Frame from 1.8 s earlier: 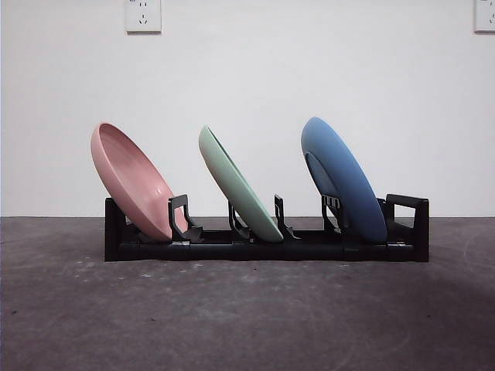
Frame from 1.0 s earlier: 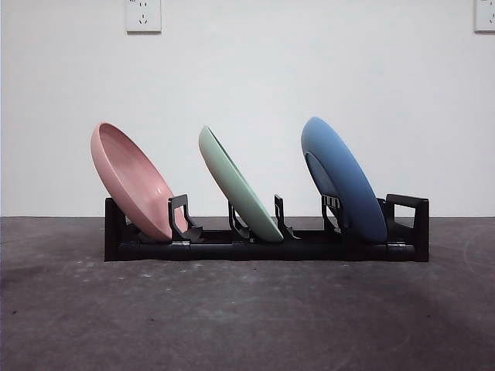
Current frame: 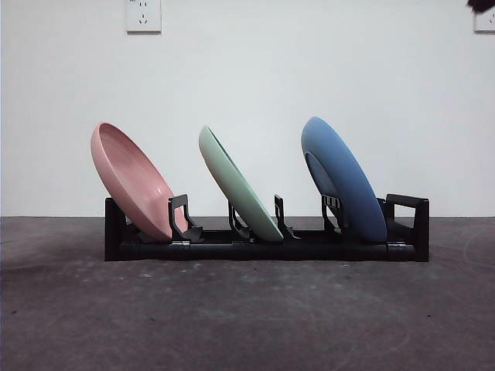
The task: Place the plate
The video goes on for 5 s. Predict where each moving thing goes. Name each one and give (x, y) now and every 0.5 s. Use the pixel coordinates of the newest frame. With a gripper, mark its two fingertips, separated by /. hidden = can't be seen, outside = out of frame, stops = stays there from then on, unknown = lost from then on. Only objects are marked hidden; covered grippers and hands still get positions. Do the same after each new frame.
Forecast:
blue plate: (344, 179) (344, 179) (344, 179) (344, 179) (346, 169) (376, 120) (409, 99) (413, 190) (316, 257) (255, 287) (236, 294)
left gripper: outside (0, 27)/(11, 18) (0, 20)/(17, 15) (0, 15)/(22, 12) stops
right gripper: (467, 5)/(475, 13) (376, 55)/(419, 88) (329, 89)/(364, 110) (294, 119)/(318, 128) (305, 120)/(311, 122) (334, 72)/(339, 71) (368, 60)/(373, 57) (381, 188)/(388, 182) (282, 283)/(292, 272) (232, 331)/(247, 308) (202, 212)/(213, 198)

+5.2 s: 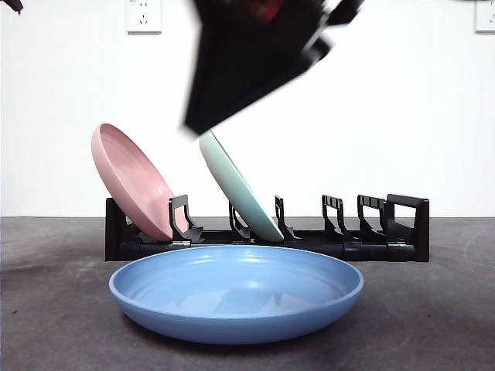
pink plate: (138, 182) (138, 182) (138, 182) (138, 182) (138, 181) (136, 177) (138, 136) (125, 80) (98, 75) (75, 109) (84, 157)
left gripper: (0, 15)/(20, 13) (1, 10)/(32, 4) (40, 40)/(86, 14) (64, 76)/(109, 82) (83, 119)/(115, 134) (99, 127)/(106, 137) (104, 84)/(113, 94) (77, 32)/(85, 43) (43, 27)/(53, 38) (22, 37)/(34, 49) outside
right gripper: (190, 133)/(198, 130) (412, 35)/(435, 32) (425, 51)/(449, 57) (426, 52)/(451, 57) (426, 52)/(451, 57) (426, 52)/(451, 57) (426, 52)/(451, 57) (428, 53)/(452, 58) (430, 54)/(454, 60) stops

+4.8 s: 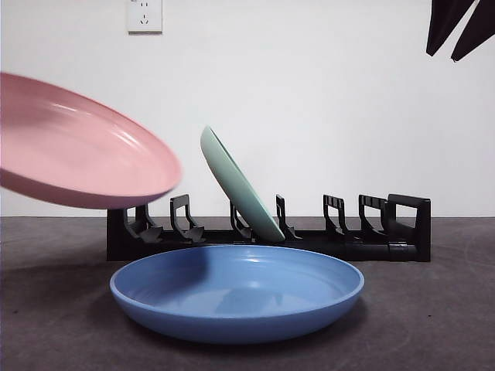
blue plate: (236, 294) (236, 294) (236, 294) (239, 292) (247, 293) (252, 300) stops
pink plate: (63, 140) (109, 178) (162, 221) (220, 264) (239, 275) (249, 280) stops
green plate: (239, 185) (239, 185) (239, 185) (239, 185) (239, 185) (239, 185) (239, 185) (239, 185) (239, 185) (238, 184) (210, 139)
left gripper: outside outside (49, 216)/(64, 209) (107, 266)/(122, 260) (122, 285)/(144, 273) (96, 229)/(132, 211) (23, 89)/(44, 70) outside outside outside outside
right gripper: (430, 56)/(454, 62) (432, 57)/(456, 62) (433, 57)/(458, 62) (433, 57)/(458, 62) (434, 58)/(459, 62) (422, 53)/(446, 60) (339, 45)/(359, 61) (221, 79)/(238, 97) (196, 122)/(216, 135) (191, 131)/(211, 137) (168, 89)/(178, 90)

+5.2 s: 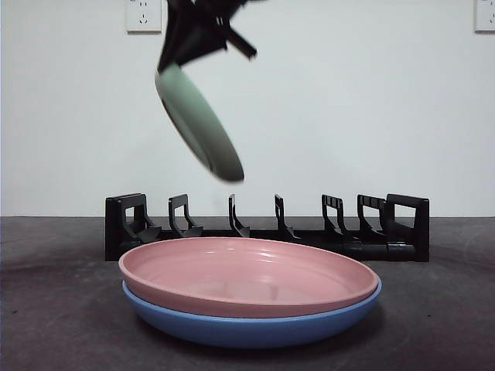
blue plate: (252, 300) (252, 300) (252, 300) (252, 300) (252, 300) (252, 300) (252, 300) (243, 307) (232, 319) stops
pink plate: (249, 280) (249, 280) (249, 280) (249, 280) (249, 280) (249, 280) (249, 280) (242, 287) (232, 298) stops
green plate: (200, 123) (209, 83) hidden hidden (487, 27) (372, 215) (269, 243) (241, 266) (229, 278) stops
right gripper: (159, 73)/(166, 73) (160, 55)/(166, 50) outside outside outside (329, 217)/(336, 209) (226, 262)/(234, 252) (189, 293)/(199, 278) (147, 259)/(165, 243) (262, 66)/(288, 59) (424, 69)/(450, 66)

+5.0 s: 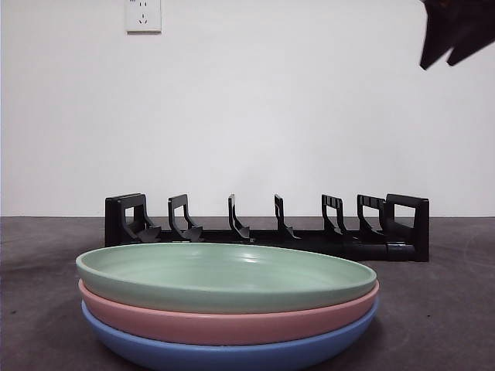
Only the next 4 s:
right gripper: (424, 70)/(451, 66) (425, 64)/(429, 66) (427, 64)/(430, 66) (427, 64)/(431, 66) (427, 64)/(431, 66) (426, 62)/(430, 64) outside outside outside

